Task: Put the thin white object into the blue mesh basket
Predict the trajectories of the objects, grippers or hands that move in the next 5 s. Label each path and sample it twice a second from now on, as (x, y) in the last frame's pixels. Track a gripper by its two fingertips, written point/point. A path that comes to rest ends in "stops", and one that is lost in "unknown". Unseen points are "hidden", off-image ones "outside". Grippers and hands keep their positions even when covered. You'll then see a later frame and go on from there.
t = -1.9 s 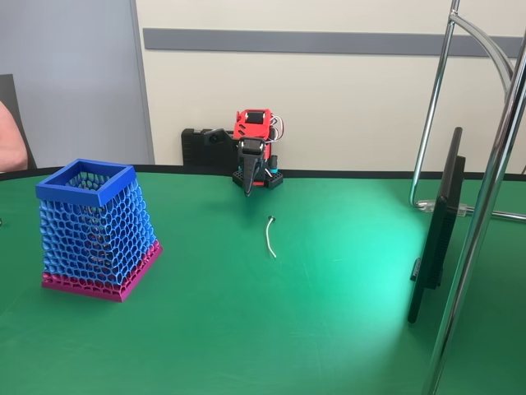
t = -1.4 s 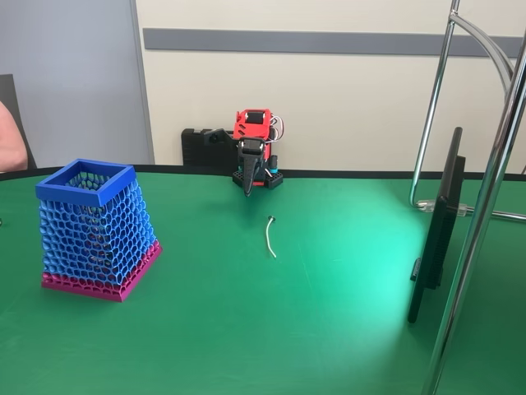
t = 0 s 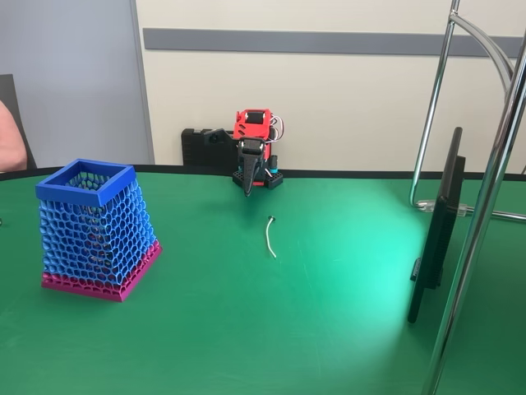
gripper: (247, 198)/(247, 198) (247, 198)/(247, 198) (247, 200)/(247, 200) (247, 198)/(247, 198) (253, 195)/(253, 195) (257, 203)/(257, 203) (263, 201)/(263, 201) (264, 206)/(268, 206) (266, 216)/(271, 217) stops

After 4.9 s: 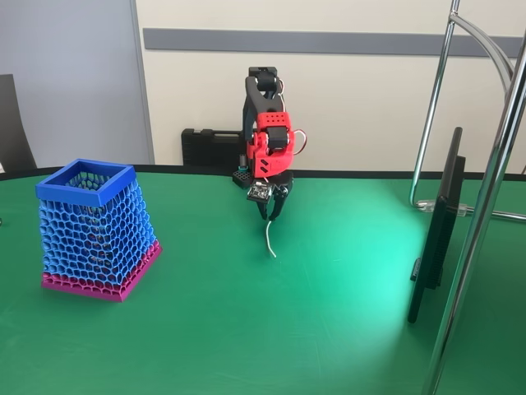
thin white cable with metal end: (269, 236) (267, 233) (266, 235) (266, 237) (267, 236) (267, 236) (267, 236) (266, 237) (271, 233) (256, 216) (214, 191)
gripper: (266, 220)/(270, 221) (268, 223)/(272, 224) (271, 224)/(271, 224) (273, 225)/(274, 226) (277, 222)/(279, 223) (276, 221)/(286, 224) (274, 223)/(284, 227) (274, 226)/(281, 228) (276, 227)/(276, 227) (280, 219)/(280, 219) (247, 190)/(246, 190)

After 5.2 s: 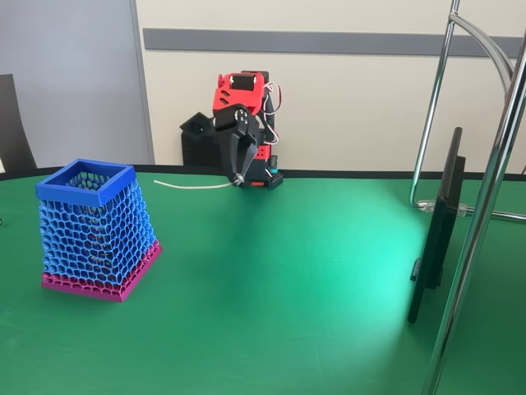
thin white cable with metal end: (200, 185) (149, 161) (118, 161) (92, 180) (73, 191) stops
gripper: (233, 185)/(232, 185) (176, 157)/(175, 157) (128, 154)/(127, 153) (96, 163)/(93, 162) (71, 139)/(55, 126) (117, 120)/(101, 104) (189, 129)/(175, 107) (237, 146)/(233, 130) (248, 173)/(247, 160) (248, 183)/(248, 172) (252, 193)/(252, 192)

